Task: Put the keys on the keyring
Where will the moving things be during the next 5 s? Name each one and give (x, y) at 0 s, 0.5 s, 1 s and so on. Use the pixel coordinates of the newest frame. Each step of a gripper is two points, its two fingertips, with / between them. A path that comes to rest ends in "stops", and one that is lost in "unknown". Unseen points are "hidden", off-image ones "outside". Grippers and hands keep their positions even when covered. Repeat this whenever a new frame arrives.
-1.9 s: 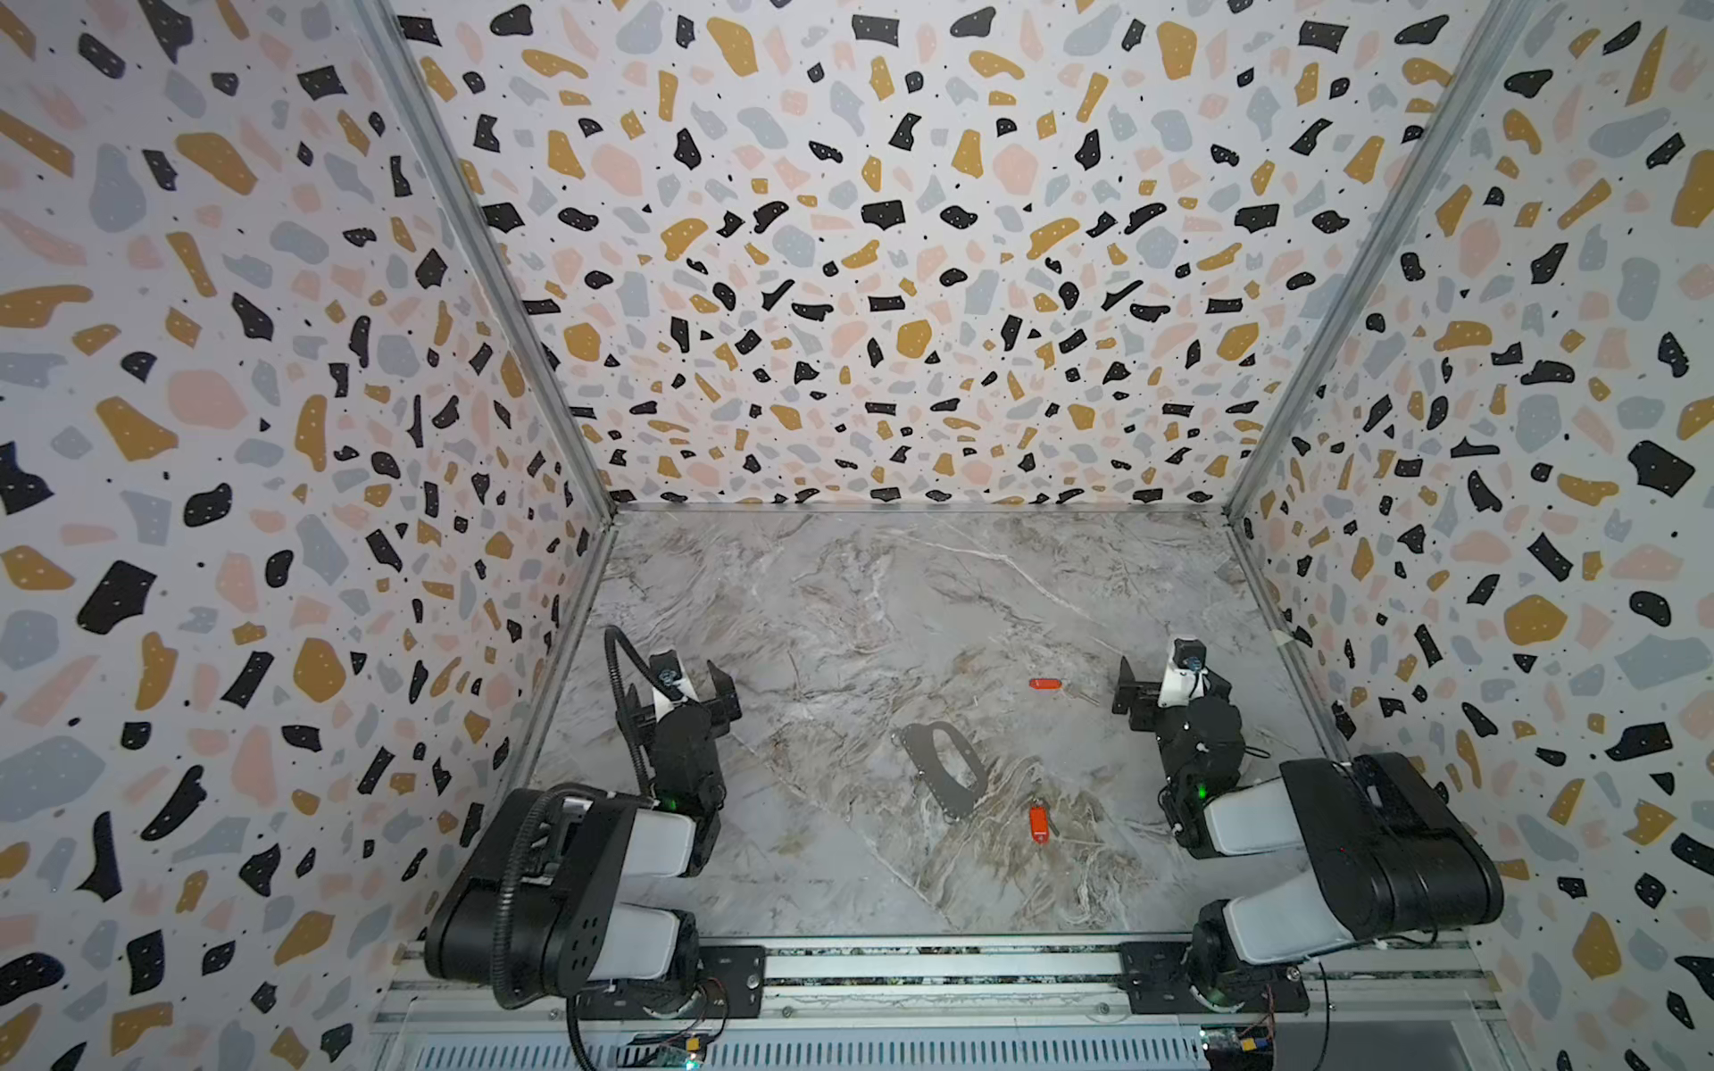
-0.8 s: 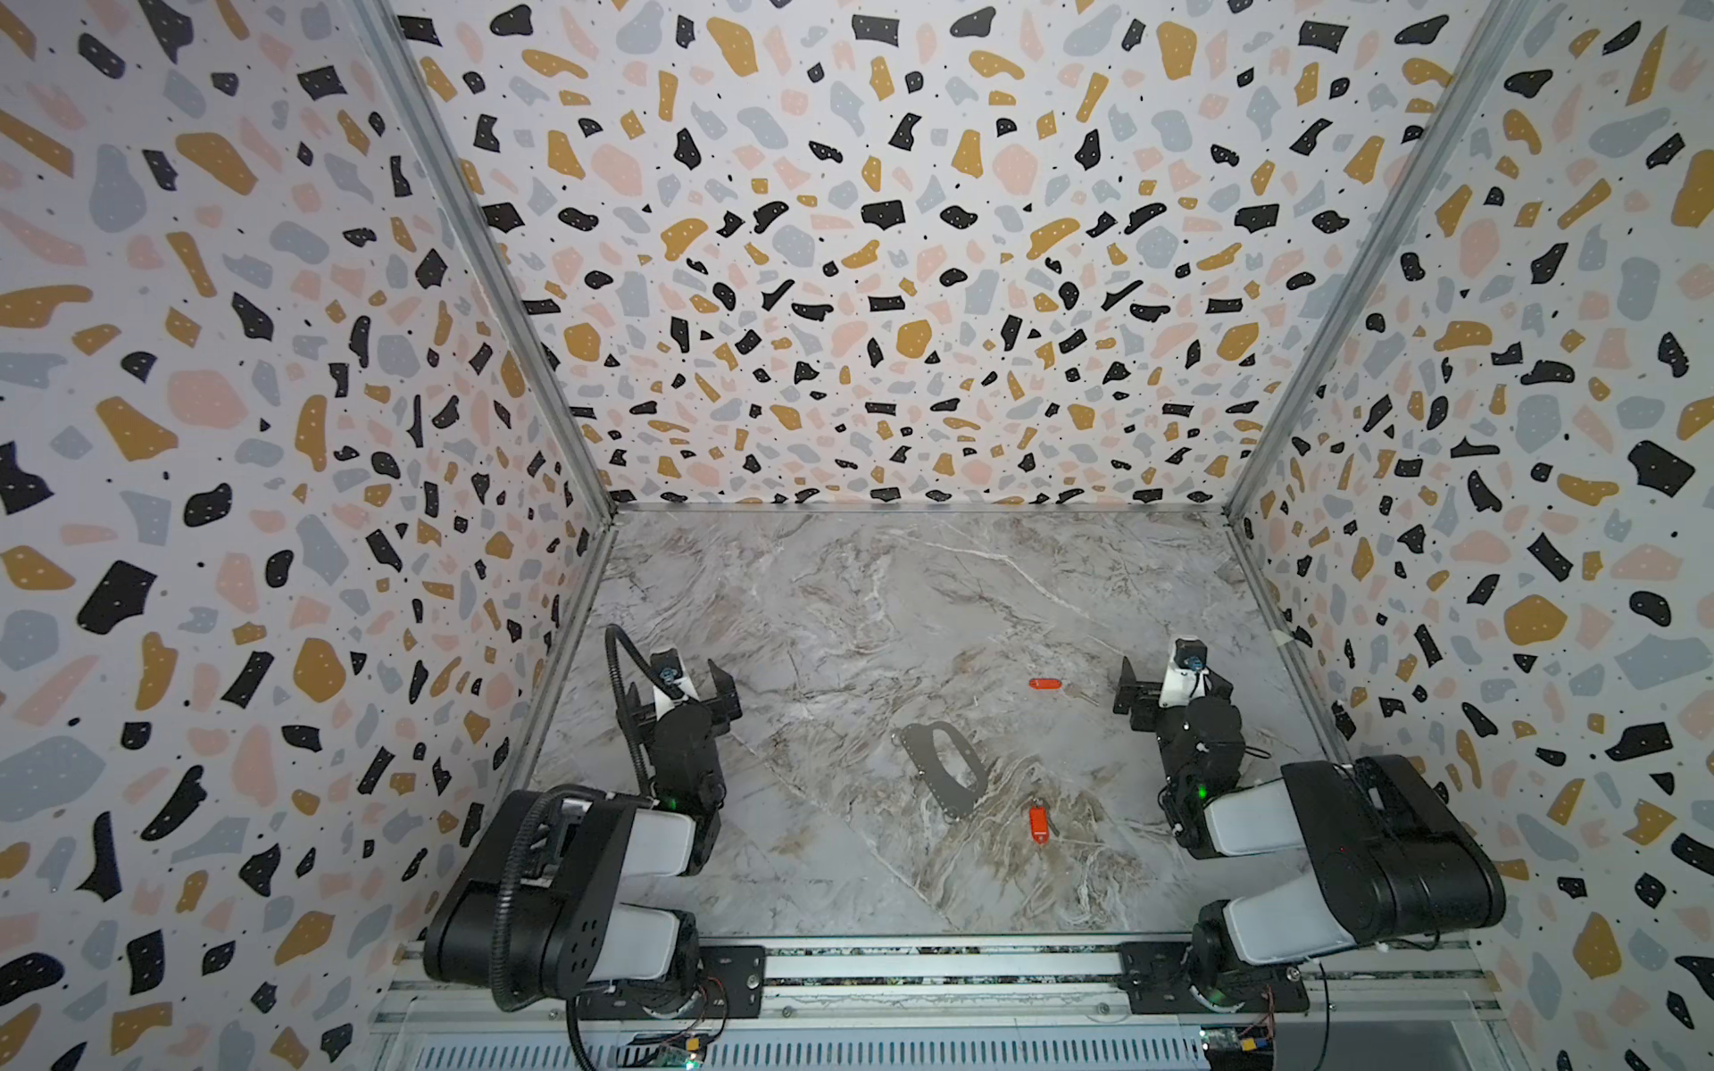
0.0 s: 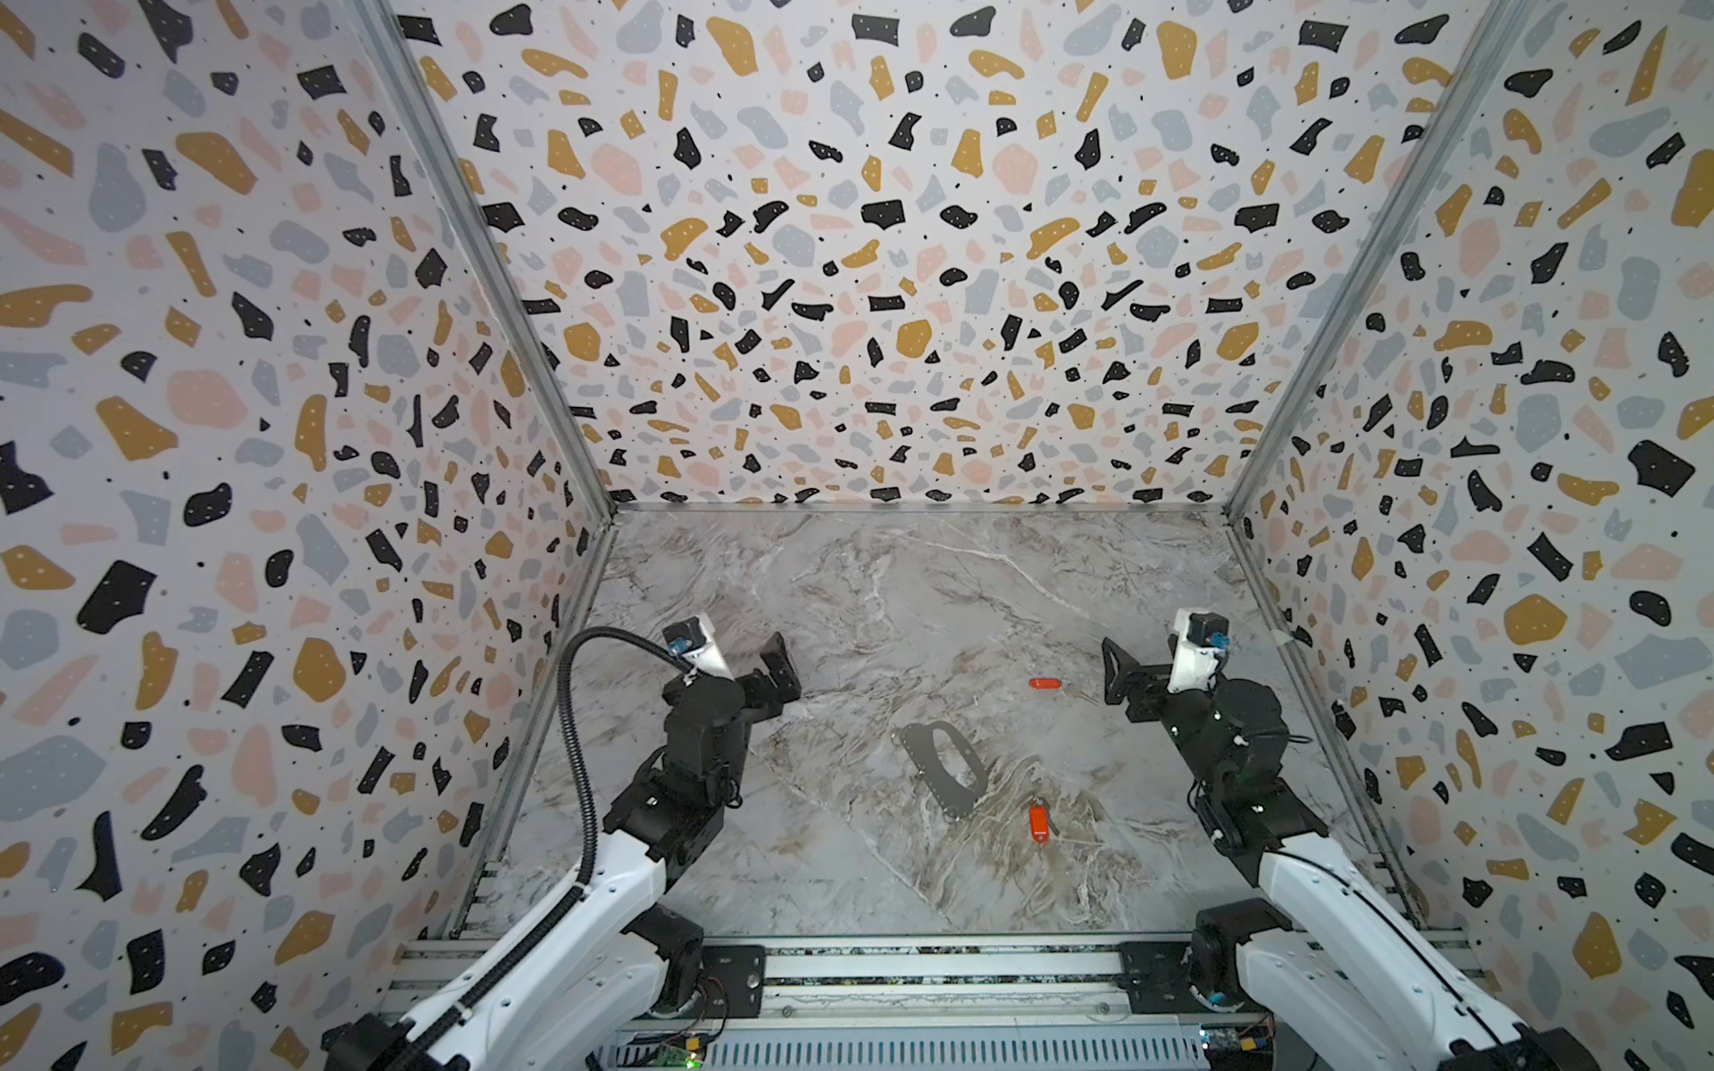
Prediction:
robot's left gripper: (706, 660)/(774, 639) (796, 728)/(860, 730) (837, 763)/(890, 770) (881, 773)/(918, 788) (904, 777)/(927, 788) (914, 773)/(929, 780) (916, 777)/(923, 781) (925, 775)/(925, 775) (935, 763)/(936, 763) (948, 735)/(948, 736) (936, 720)/(936, 720)
robot's right gripper: (1108, 641)/(1169, 639) (1025, 702)/(1068, 691) (1003, 724)/(1042, 714) (1004, 724)/(1043, 715) (1007, 719)/(1047, 710) (1012, 720)/(1052, 712) (1012, 720)/(1052, 712) (1012, 721)/(1052, 713) (1013, 726)/(1052, 718) (1013, 734)/(1051, 724) (1022, 790)/(1053, 786)

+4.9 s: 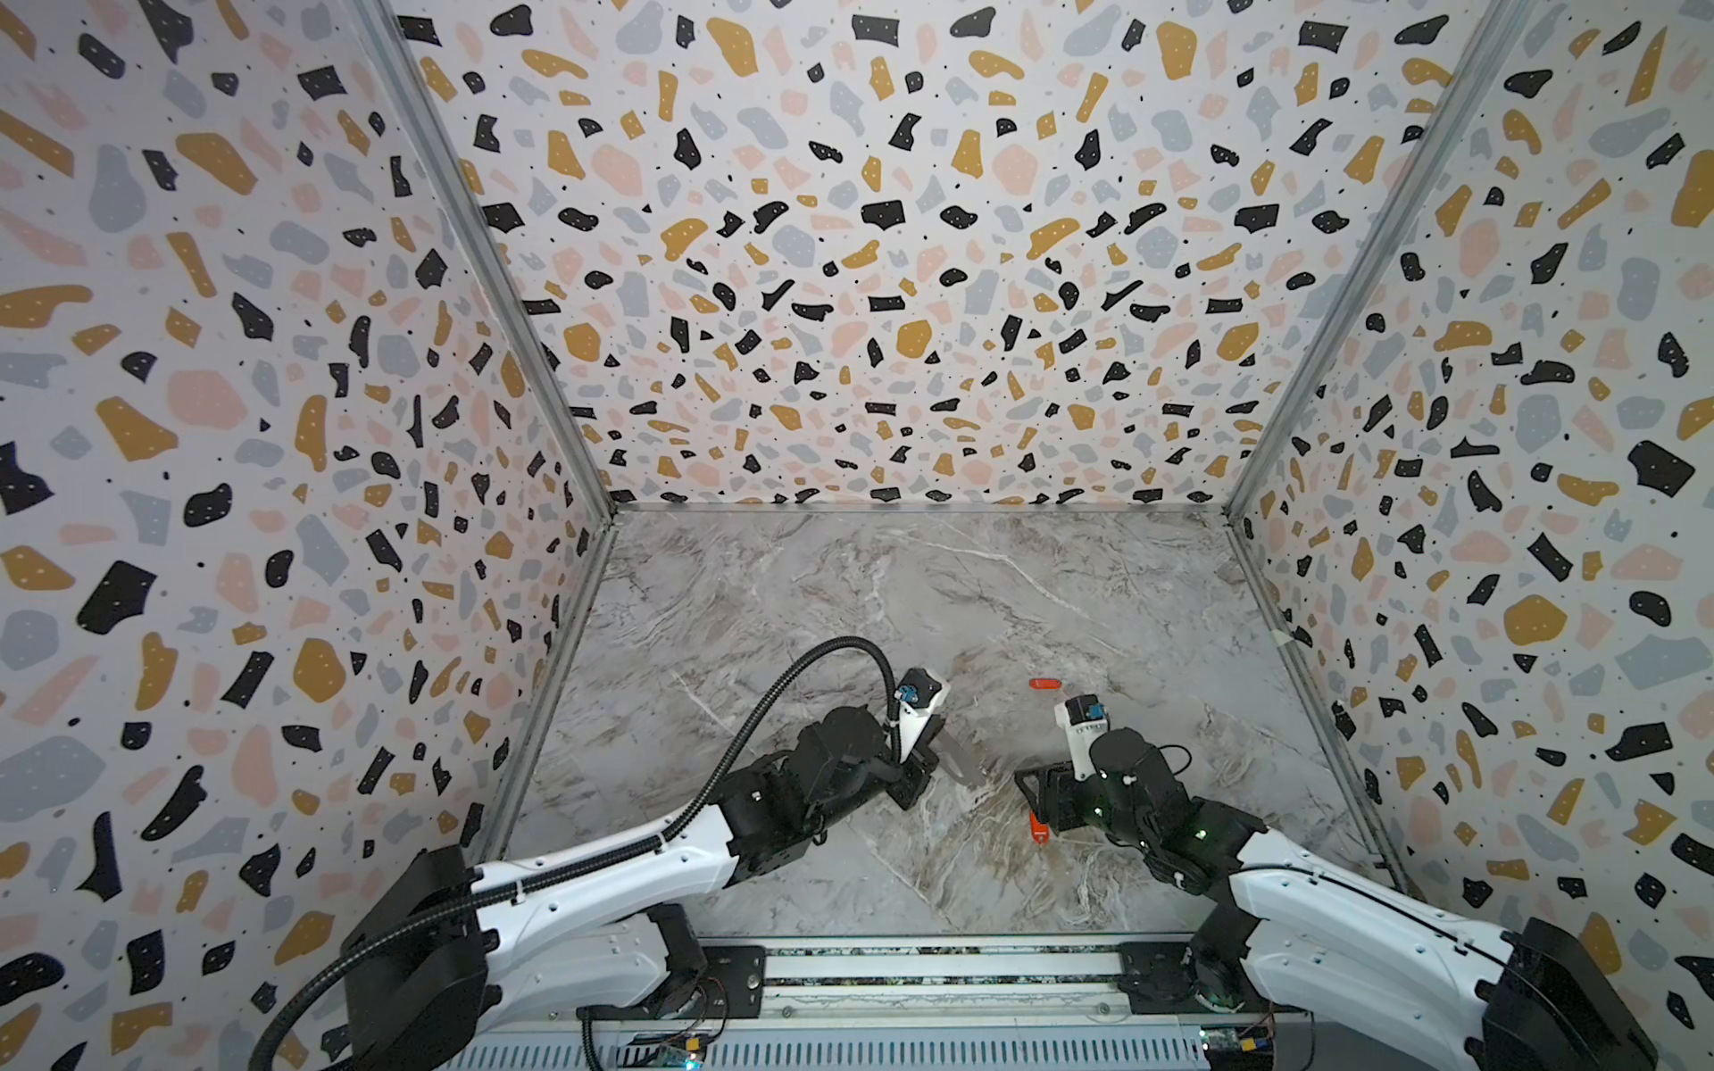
grey metal keyring plate: (927, 755) (921, 752) (916, 750) (916, 750) (919, 750) (924, 752) (936, 755) (949, 757) (960, 751) (961, 723) (959, 712)
red-headed key: (1039, 819) (1039, 819) (1039, 819) hidden hidden (1018, 752) (1003, 755) (989, 757) (984, 751) (987, 731) (985, 721)
robot's left gripper: (940, 722)/(940, 723) (928, 711)/(928, 712) (921, 715)/(921, 715) (920, 717)/(920, 718) (918, 719)/(918, 719) (921, 723)/(921, 723) (942, 732)/(943, 732) (956, 733)/(956, 734) (965, 734)/(966, 735) (962, 692)/(963, 692) (968, 711)/(968, 711)
robot's right gripper: (1019, 774)/(1052, 769) (1029, 809)/(1048, 807) (1038, 801)/(1050, 800) (1035, 799)/(1043, 798) (1039, 797)/(1039, 797) (1027, 744)/(1027, 744) (1014, 725)/(1014, 725) (986, 743)/(986, 743) (986, 741)/(986, 740) (995, 718)/(995, 718) (994, 692)/(994, 692)

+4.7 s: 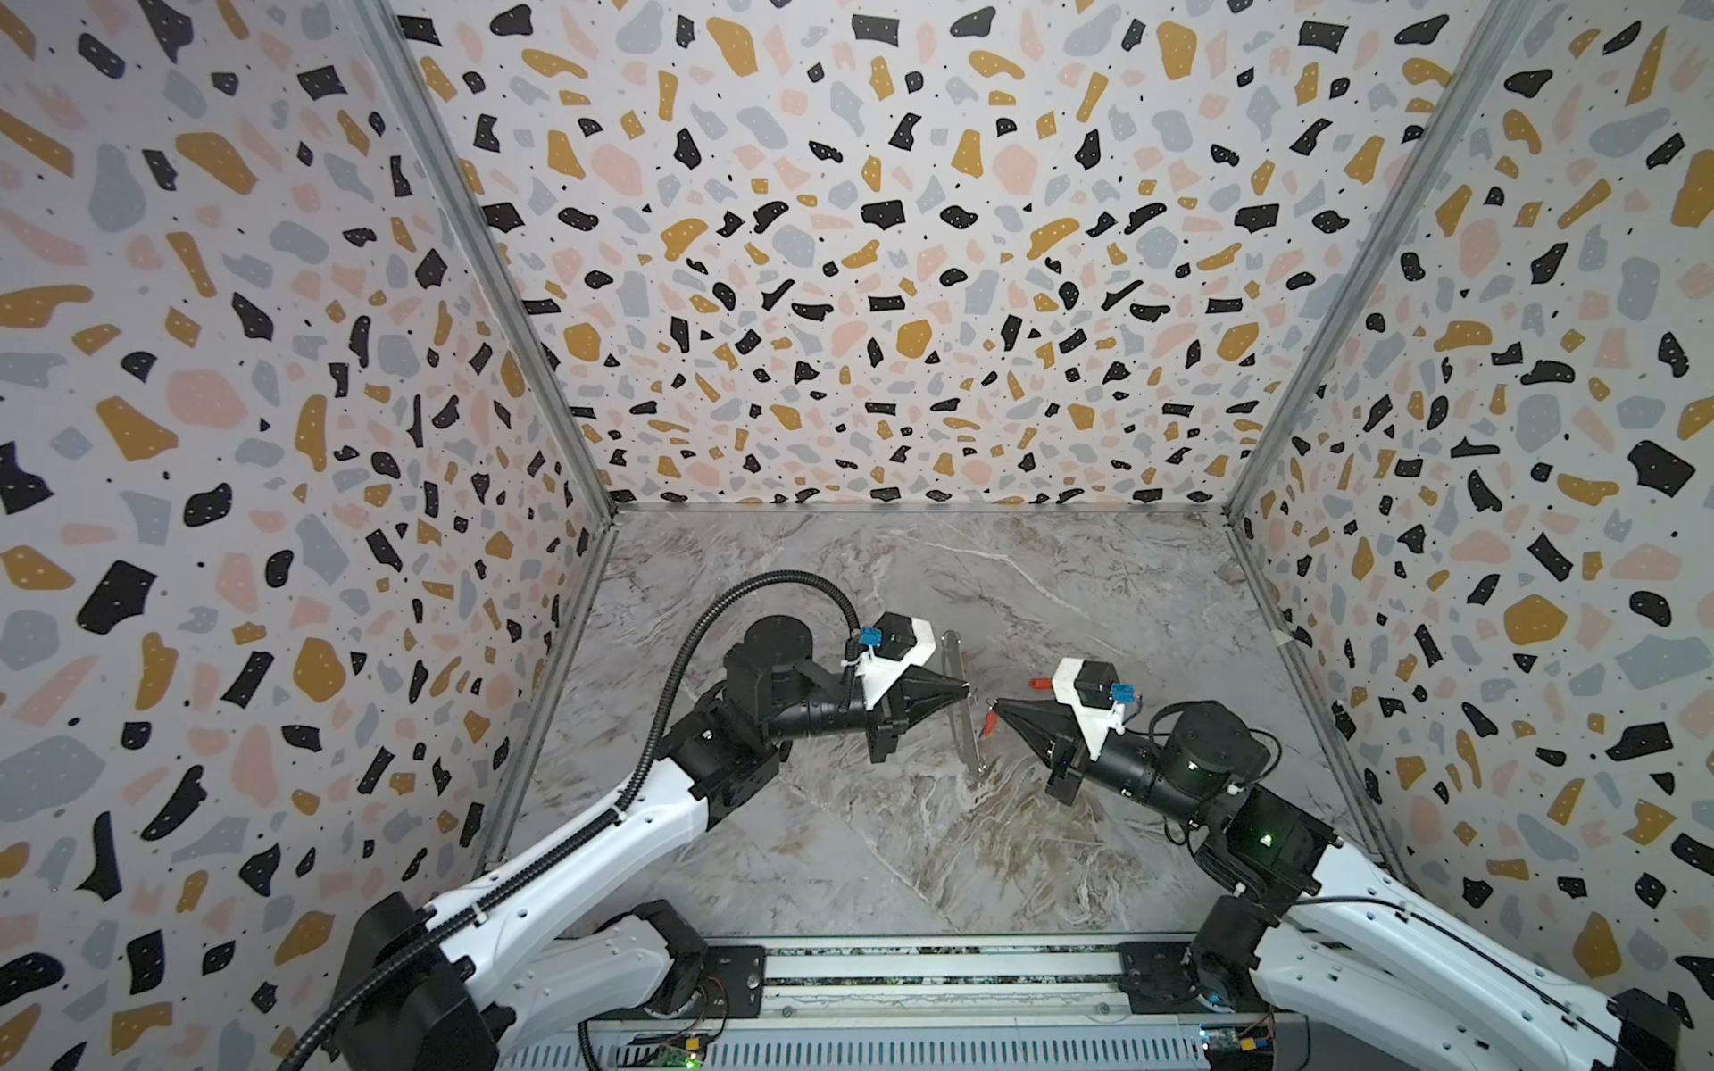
red-headed key: (988, 720) (983, 721) (978, 722) (974, 725) (972, 731) (972, 727) (967, 718) (966, 706) (962, 702) (950, 690) (953, 687)
robot's right gripper: (996, 706)/(997, 706) (988, 697)/(988, 697) (982, 714)/(982, 714) (981, 720)/(981, 720) (979, 726)/(979, 726) (981, 723)/(981, 723) (974, 723)/(974, 723) (970, 725)/(970, 725) (979, 709)/(985, 689) (972, 680)/(984, 658) (964, 686)/(971, 673)

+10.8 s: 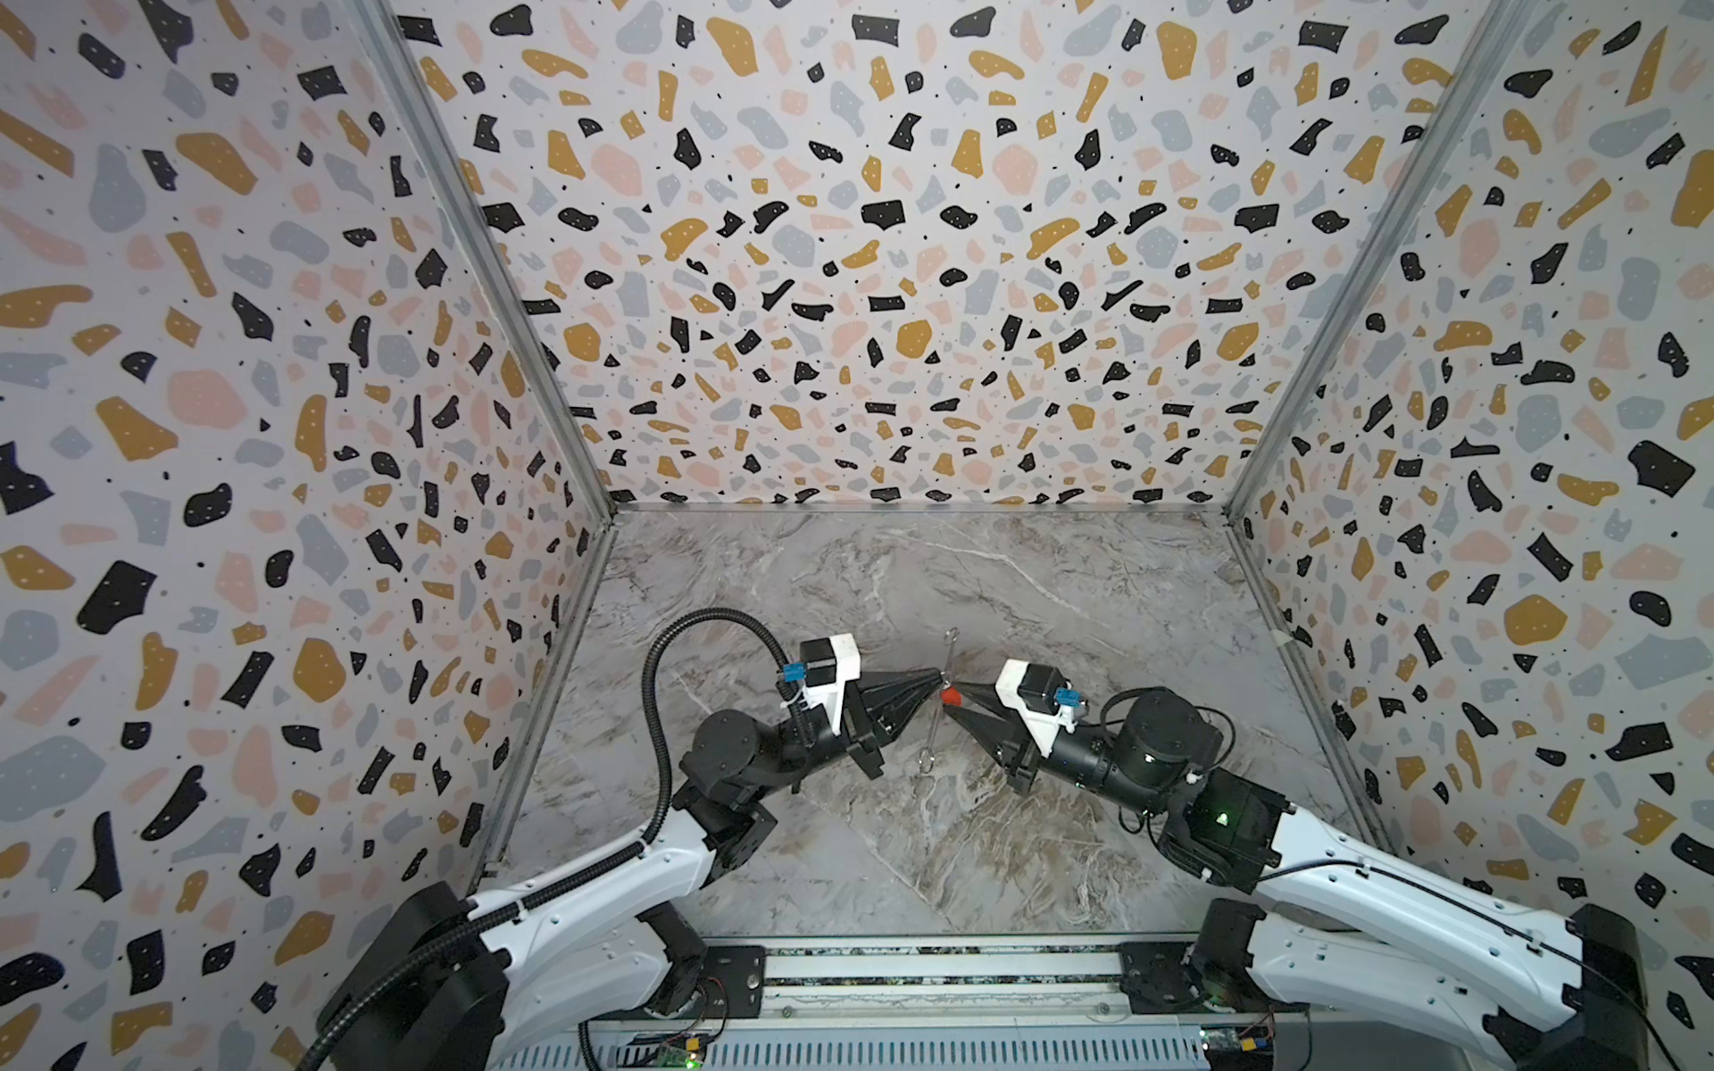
grey metal keyring plate: (932, 710) (939, 712) (939, 710) (935, 704) (932, 702) (932, 696) (939, 661) (929, 669) (930, 680) stops
robot's left gripper: (938, 677)/(938, 678) (939, 682)/(940, 682) (936, 684)/(936, 685) (935, 684)/(935, 684) (931, 678)/(931, 679) (920, 670)/(931, 689) (902, 665)/(911, 678) (927, 655)/(932, 666) (916, 669)/(924, 693) (925, 672)/(930, 693) (928, 686)/(929, 690)
robot's right gripper: (944, 707)/(953, 689) (950, 688)/(956, 676) (948, 681)/(954, 670) (938, 683)/(940, 679) (938, 676)/(938, 675) (937, 675)/(937, 675) (948, 636)/(948, 636) (936, 648)/(936, 648) (941, 666)/(941, 666) (932, 681)/(932, 681) (930, 684)/(930, 684)

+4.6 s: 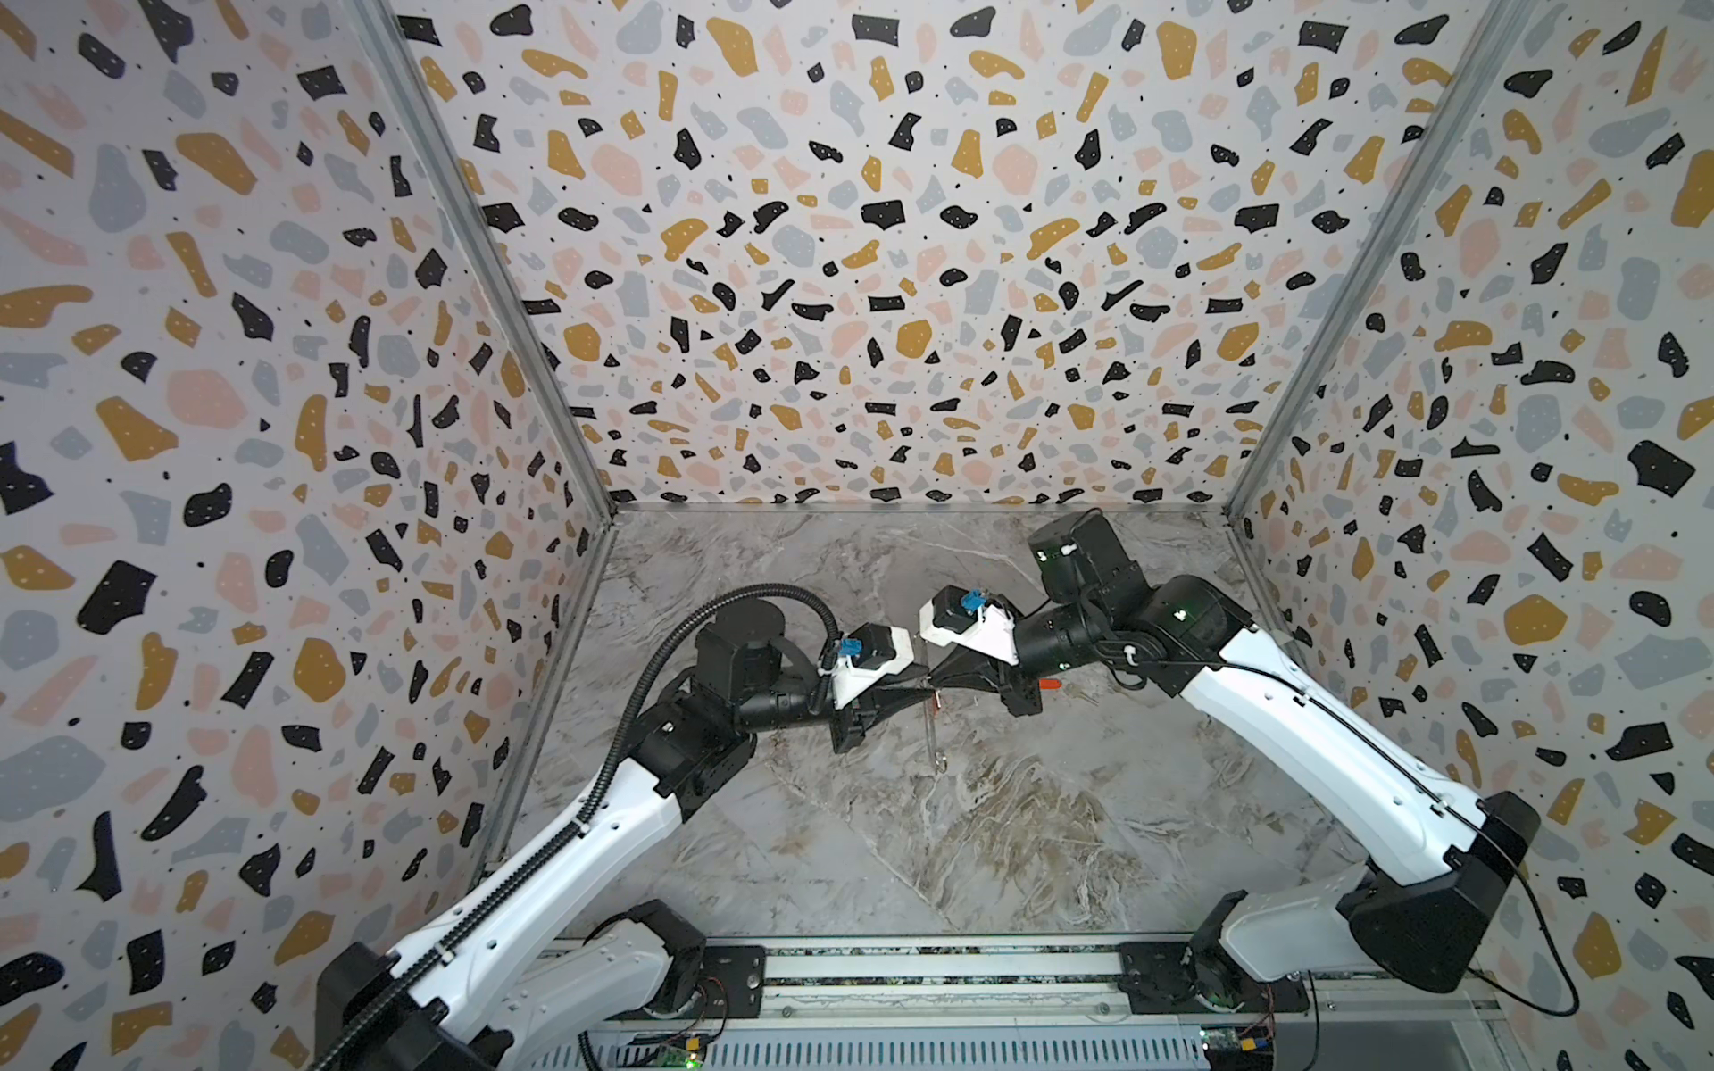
grey metal keyring plate: (932, 693) (932, 693) (928, 685) (916, 672) (904, 665) (900, 666) stops
red-headed key: (935, 699) (935, 699) (932, 689) (926, 667) (919, 659) (914, 655) (915, 650) (914, 650) (915, 655) (912, 662) (908, 669)
robot's left gripper: (926, 675)/(930, 693) (928, 689)/(928, 689) (924, 677)/(924, 677) (912, 656)/(912, 656) (909, 650)/(909, 650) stops
robot's right gripper: (931, 683)/(931, 683) (930, 685)/(930, 685) (928, 676)/(929, 667) (933, 692)/(941, 669) (911, 678)/(916, 661) (895, 691)/(895, 691) (901, 690)/(910, 670) (915, 669)/(928, 646) (910, 663)/(918, 649) (916, 666)/(917, 664) (909, 680)/(910, 678)

